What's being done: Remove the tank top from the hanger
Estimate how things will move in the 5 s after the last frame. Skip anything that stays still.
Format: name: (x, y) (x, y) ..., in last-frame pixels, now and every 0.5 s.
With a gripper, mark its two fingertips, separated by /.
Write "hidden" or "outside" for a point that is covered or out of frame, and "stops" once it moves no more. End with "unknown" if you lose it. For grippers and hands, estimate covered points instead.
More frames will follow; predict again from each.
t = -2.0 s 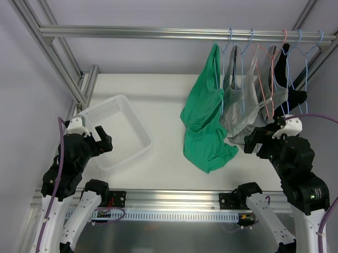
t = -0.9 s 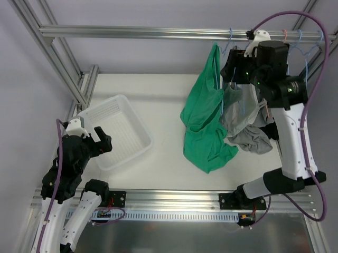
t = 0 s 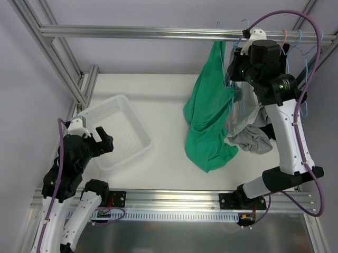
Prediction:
green tank top: (211, 117) (209, 123) (208, 132) (208, 138) (208, 139) (205, 134) (203, 141) (201, 148) (198, 149) stops
blue wire hanger: (228, 66) (229, 89) (227, 114) (226, 125) (225, 125) (226, 139) (228, 110) (230, 80) (230, 100) (219, 83) (201, 70)
robot's left gripper: (91, 141)/(111, 137) (117, 122)/(133, 122) (173, 104)/(184, 113) (197, 97)/(207, 106) (196, 95)/(197, 95) (164, 80)/(164, 80) (180, 115)/(180, 115) (181, 147)/(182, 148) (163, 139)/(179, 146) (142, 129)/(160, 135) (139, 138)/(157, 145)
robot's right gripper: (230, 69)/(230, 69) (226, 96)/(226, 96) (228, 128)/(228, 128) (228, 139)/(228, 139) (228, 140)/(228, 140) (230, 157)/(230, 157) (233, 135)/(233, 135) (221, 101)/(221, 101) (230, 115)/(230, 115) (216, 91)/(216, 91) (196, 68)/(196, 68)

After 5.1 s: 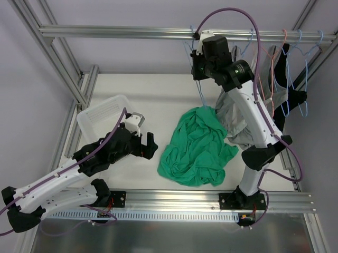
green tank top: (198, 149) (198, 149) (198, 149) (193, 149) (169, 130) (134, 106) (115, 125) (116, 132) (118, 139) stops
blue wire hanger: (196, 66) (193, 66) (196, 66) (193, 69) (183, 69) (179, 68) (191, 68) (189, 69) (188, 69) (190, 68) (183, 68)
gray tank top: (226, 109) (226, 109) (226, 109) (223, 111) (219, 114) stops
robot's left gripper: (140, 139)/(157, 146) (150, 140)/(166, 149) (184, 143)/(198, 153) (194, 157)/(195, 158) (172, 114)/(173, 115) (124, 67)/(125, 67) (105, 98)/(106, 98) (104, 124)/(121, 116) (103, 117)/(122, 113) (113, 130)/(132, 129) (116, 130)/(134, 129)
robot's right gripper: (193, 71)/(193, 71) (186, 81)/(202, 79) (234, 113)/(257, 109) (244, 135)/(266, 128) (241, 136)/(263, 129) (239, 133)/(261, 126) (227, 125)/(249, 119) (224, 112)/(246, 109) (230, 93)/(250, 92) (235, 79)/(245, 78) (237, 76)/(237, 76)

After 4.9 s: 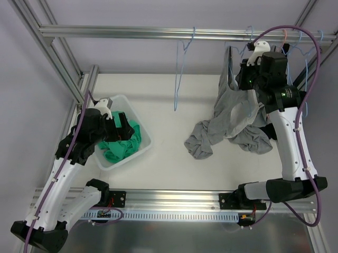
blue wire hanger: (181, 67) (196, 69) (188, 68) (196, 69) (190, 69) (190, 69) (198, 69) (192, 69) (196, 69) (197, 69) (189, 69)
gray tank top: (218, 115) (219, 114) (224, 127) (222, 136) (218, 136) (210, 141) (209, 163) (203, 169) stops
blue wire hanger: (242, 69) (243, 69) (253, 103) (255, 121) (249, 127) (252, 123) (270, 95) (272, 88) (249, 98) (224, 73) (214, 67)
robot's left gripper: (116, 131)/(134, 130) (133, 110)/(148, 117) (196, 88)/(212, 104) (227, 92)/(232, 97) (209, 82)/(210, 82) (203, 81)/(203, 81) (212, 139)/(212, 140) (204, 154)/(204, 155) (185, 138)/(201, 150) (163, 142)/(180, 153) (162, 145)/(179, 156)
robot's right gripper: (237, 77)/(237, 77) (237, 76)/(237, 76) (251, 114)/(251, 114) (247, 135)/(247, 135) (241, 140)/(241, 140) (249, 159)/(249, 159) (251, 116)/(251, 116) (255, 105)/(255, 105) (241, 112)/(241, 112) (217, 80)/(217, 80) (206, 76)/(206, 76)

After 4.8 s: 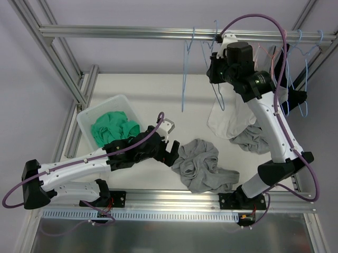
blue wire hanger: (186, 69) (192, 69) (187, 69) (196, 69) (191, 69) (186, 69) (184, 67) (192, 67) stops
gray tank top: (203, 169) (203, 169) (203, 169) (206, 170) (193, 163) (175, 141) (146, 110) (125, 105) (113, 113) (113, 121) (113, 121)
blue wire hanger: (214, 65) (212, 70) (207, 69) (208, 69) (209, 69) (202, 69) (208, 69) stops
robot's left gripper: (162, 144)/(178, 155) (163, 145)/(179, 156) (183, 152)/(197, 165) (195, 165)/(208, 179) (187, 162)/(188, 162) (170, 124)/(172, 124) (134, 89)/(135, 90) (106, 74)/(108, 74) (103, 104)/(104, 104) (101, 128)/(116, 118) (98, 104)/(116, 96)
robot's right gripper: (208, 73)/(208, 73) (204, 81)/(207, 80) (224, 101)/(246, 98) (243, 131)/(266, 126) (243, 135)/(266, 130) (241, 135)/(263, 130) (240, 134)/(263, 128) (237, 133)/(259, 127) (236, 134)/(258, 127) (231, 133)/(252, 127) (242, 101)/(267, 98)

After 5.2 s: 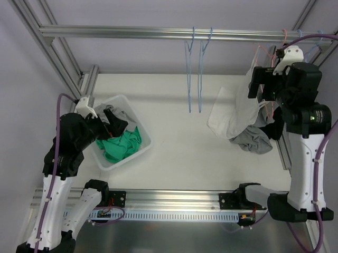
white camisole tank top: (238, 108) (238, 108) (237, 107) (233, 106) (230, 115) (228, 139) (224, 147) stops
pink wire hanger: (268, 74) (268, 74) (265, 73) (261, 76) (258, 94) (256, 126) (256, 134) (256, 135) (254, 137) (252, 141) (255, 146)
robot's left gripper: (109, 123)/(127, 121) (117, 138)/(132, 140) (118, 139)/(133, 142) (119, 133)/(134, 136) (138, 100)/(150, 111) (205, 84)/(219, 101) (230, 87)/(236, 97) (232, 92)/(239, 101) (236, 97)/(236, 98) (214, 85)/(215, 85) (219, 90)/(221, 91)
robot's right gripper: (251, 85)/(277, 84) (262, 74)/(280, 75) (264, 76)/(264, 76) (260, 71)/(260, 71) (258, 96)/(258, 96) (255, 137)/(255, 137) (254, 147)/(254, 147) (255, 145)/(255, 145) (254, 146)/(254, 146) (253, 156)/(253, 156) (260, 162)/(260, 162)

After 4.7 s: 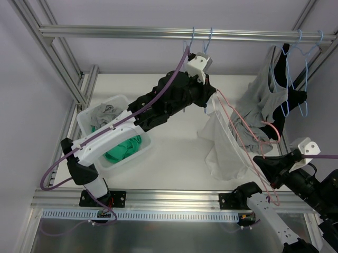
blue wire hanger: (186, 69) (196, 69) (187, 69) (195, 69) (194, 69) (187, 69) (194, 69) (188, 69) (191, 69) (187, 69) (186, 69)
white camisole tank top: (223, 147) (224, 150) (226, 152) (226, 156) (227, 166) (227, 172) (224, 168) stops
pink wire hanger: (251, 143) (258, 149) (260, 150) (260, 148) (263, 141) (268, 126) (252, 94) (268, 79) (249, 100) (230, 65) (219, 68)
robot's left gripper: (214, 88)/(214, 88) (224, 93)/(224, 93) (227, 95)/(227, 95) (223, 90)/(226, 93) (216, 91)/(233, 102) (225, 111)/(235, 125) (234, 125)/(236, 142) (217, 155)/(222, 170) (192, 160)/(201, 175) (183, 163)/(193, 177) (183, 163)/(193, 176)
robot's right gripper: (255, 157)/(255, 157) (260, 163)/(260, 163) (261, 163)/(261, 163) (260, 165)/(260, 165) (262, 164)/(262, 164) (269, 142)/(269, 142) (244, 109)/(244, 109) (280, 93)/(280, 93) (247, 105)/(247, 105) (227, 64)/(227, 64) (215, 75)/(216, 75)

